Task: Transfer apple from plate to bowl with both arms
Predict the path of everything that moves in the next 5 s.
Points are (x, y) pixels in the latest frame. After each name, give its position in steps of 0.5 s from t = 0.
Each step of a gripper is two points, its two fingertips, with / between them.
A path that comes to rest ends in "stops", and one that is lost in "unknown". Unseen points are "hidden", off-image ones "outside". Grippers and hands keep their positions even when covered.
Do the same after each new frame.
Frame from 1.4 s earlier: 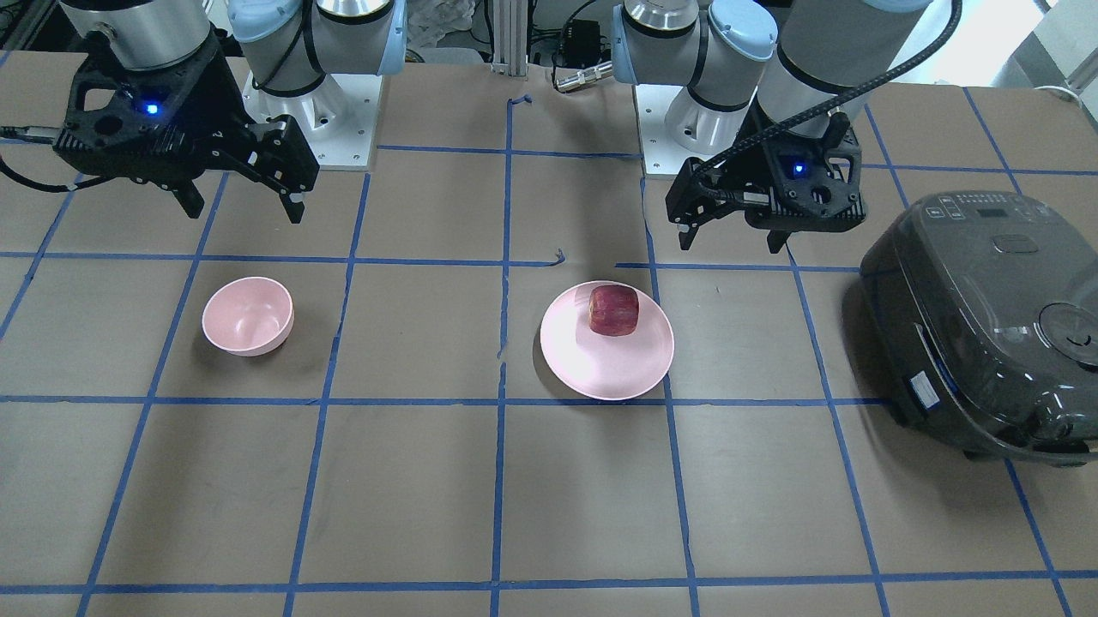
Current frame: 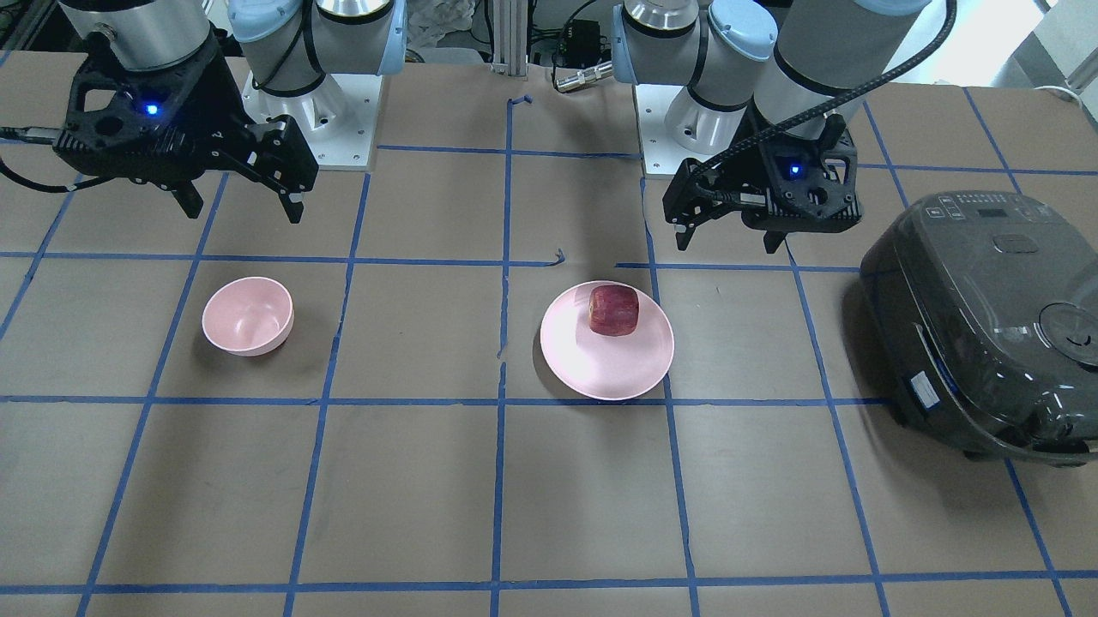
robot's left gripper: (764, 247)/(685, 245) (769, 256)/(688, 255) (768, 260)/(688, 258) (767, 260)/(686, 258) (748, 275)/(670, 273) (683, 301)/(616, 301) (659, 303)/(598, 306) (649, 305)/(591, 308) (641, 310)/(584, 312) (634, 312)/(579, 314) (626, 316)/(585, 316)
robot's right gripper: (295, 216)/(203, 211) (295, 216)/(203, 212) (295, 215)/(203, 211) (294, 212)/(201, 209) (293, 211)/(200, 208) (292, 210)/(199, 206) (292, 209)/(200, 205) (293, 211)/(200, 207) (294, 213)/(202, 209) (286, 223)/(196, 221) (248, 262)/(170, 260)

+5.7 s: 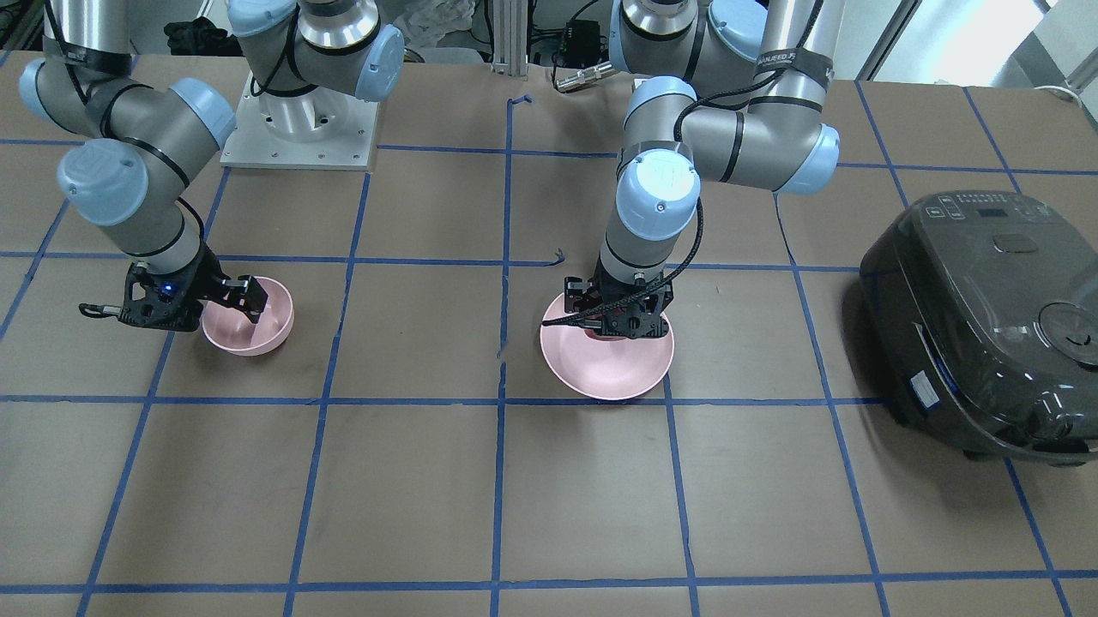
red apple: (612, 314) (609, 319) (605, 324) (601, 323) (597, 323) (585, 321) (552, 319) (501, 317) (450, 315) (419, 316) (420, 322)
small pink bowl: (247, 315) (252, 325) (261, 334) (327, 327) (393, 320) (422, 317) stops
robot's left gripper: (628, 320)/(586, 319) (629, 327)/(585, 326) (628, 328)/(583, 327) (620, 332)/(574, 332) (620, 327)/(573, 328) (608, 324)/(563, 327) (554, 314)/(509, 318) (487, 301)/(442, 305) (449, 307)/(403, 311) (440, 314)/(395, 318) (446, 319)/(399, 324)
robot's right gripper: (258, 317)/(200, 312) (239, 327)/(226, 326) (233, 342)/(227, 342) (325, 347)/(320, 347) (395, 329)/(390, 330) (401, 334)/(373, 340) (340, 328)/(266, 338) (251, 227)/(150, 228) (240, 222)/(139, 212) (241, 238)/(140, 229) (250, 229)/(153, 221)

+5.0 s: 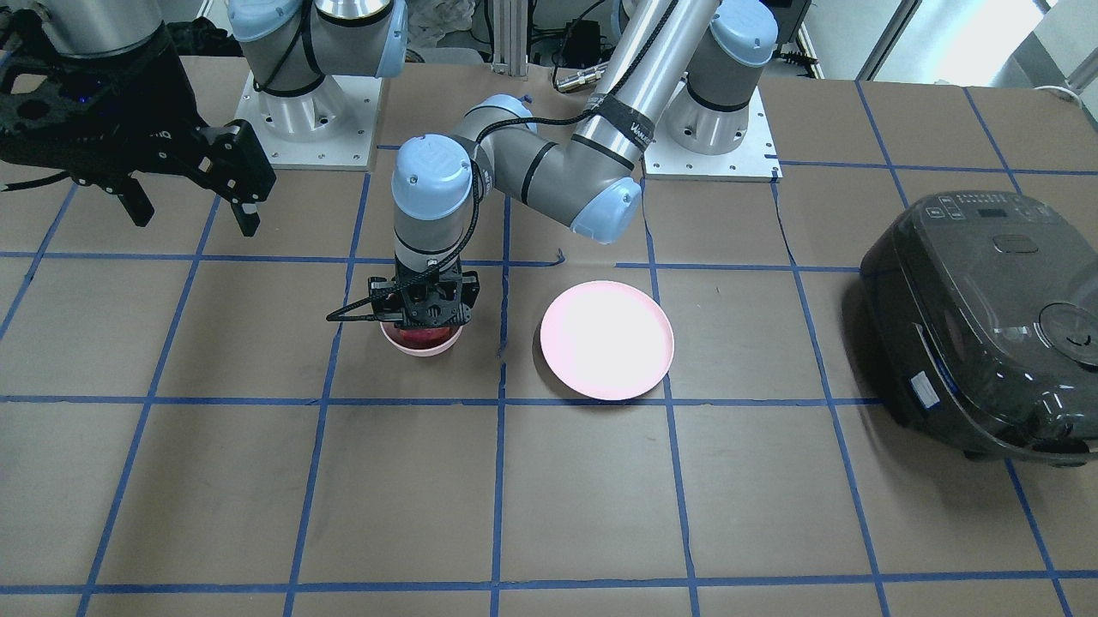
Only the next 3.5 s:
robot's left gripper: (446, 319)/(399, 324) (465, 315)/(403, 321) (536, 301)/(469, 304) (692, 257)/(616, 253) (774, 239)/(690, 238) (798, 237)/(714, 239) stops

